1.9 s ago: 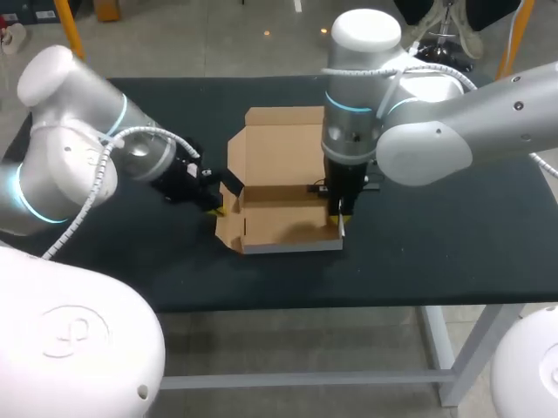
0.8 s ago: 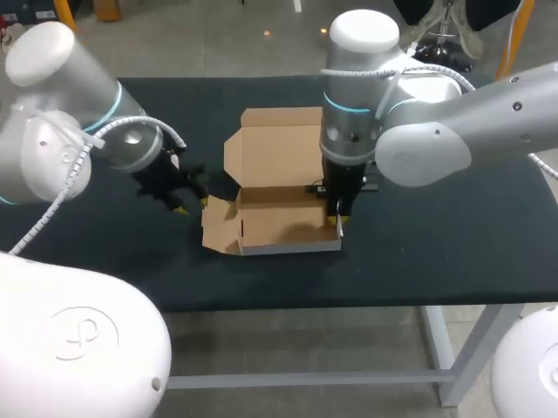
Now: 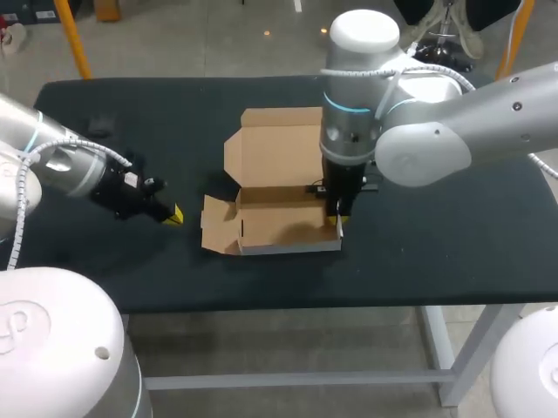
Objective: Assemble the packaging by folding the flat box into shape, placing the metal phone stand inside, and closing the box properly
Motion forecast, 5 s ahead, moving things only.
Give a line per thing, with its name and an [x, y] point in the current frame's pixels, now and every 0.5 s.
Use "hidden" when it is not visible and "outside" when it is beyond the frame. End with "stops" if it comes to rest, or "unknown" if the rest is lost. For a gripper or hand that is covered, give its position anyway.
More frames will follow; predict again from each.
robot's left gripper: [175, 217] [190, 226] [199, 227] [209, 221] [218, 219] [223, 219] [224, 219] [223, 218] [221, 216] [228, 215] [237, 212]

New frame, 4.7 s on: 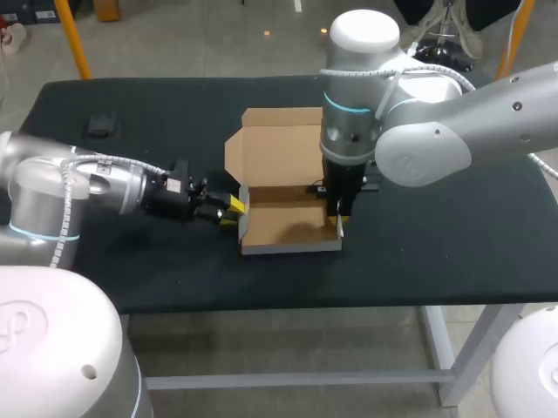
robot's left gripper: [233, 213] [238, 214] [241, 218] [244, 221] [244, 221] stops

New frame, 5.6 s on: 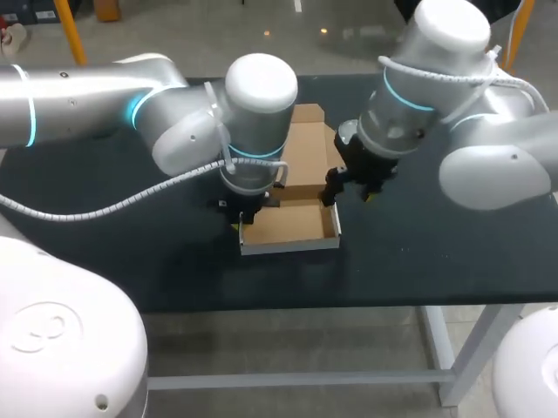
robot's left gripper: [239, 223] [239, 223] [234, 224] [235, 223] [235, 221] [232, 220] [227, 220] [228, 221] [226, 211] [197, 208] [164, 210]
robot's right gripper: [348, 200] [365, 201] [381, 203] [383, 206] [382, 208] [381, 207] [380, 206] [378, 205] [378, 202] [384, 200] [403, 205]

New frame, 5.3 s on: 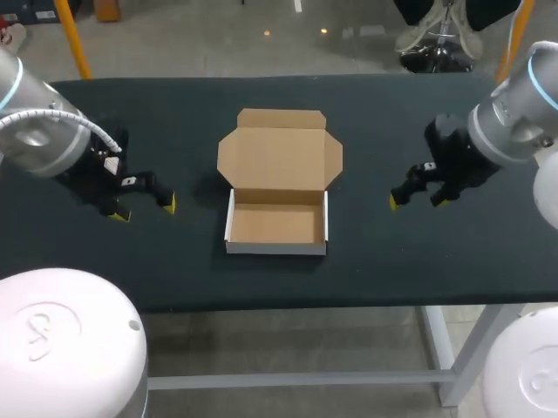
robot's left gripper: [145, 209] [123, 200] [115, 195] [114, 196] [113, 208] [115, 219] [118, 212] [113, 195] [115, 192] [112, 191] [104, 182]
robot's right gripper: [418, 202] [447, 197] [463, 193] [470, 196] stops

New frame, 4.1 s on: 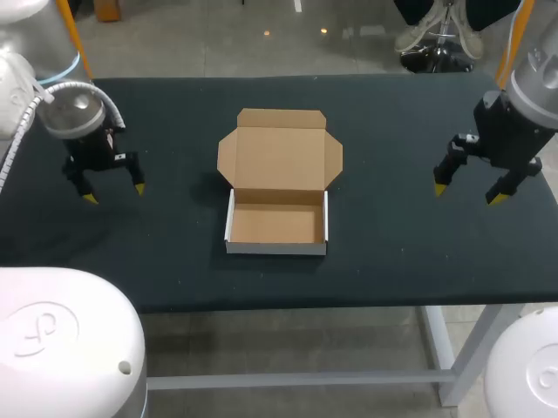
robot's left gripper: [115, 191] [109, 191] [104, 180] [104, 170] [101, 162] [100, 157] [99, 152] [97, 147] [98, 144] [98, 140] [99, 137]

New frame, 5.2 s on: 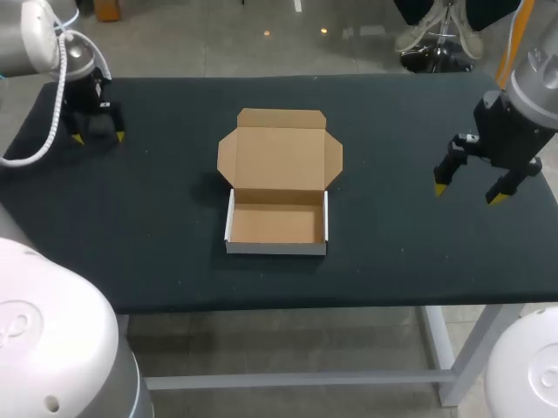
dark metal phone stand: [101, 126] [101, 126] [101, 126] [101, 126] [100, 126] [99, 125] [97, 124] [93, 123] [90, 127] [88, 133] [87, 140]
robot's left gripper: [99, 135] [100, 131] [99, 128] [99, 125] [100, 124] [101, 124] [97, 120] [93, 118] [91, 124] [89, 131] [89, 137]
robot's right gripper: [468, 193] [468, 193] [468, 193] [468, 193] [468, 193] [468, 193] [468, 193] [468, 193] [448, 180] [443, 188] [447, 189]

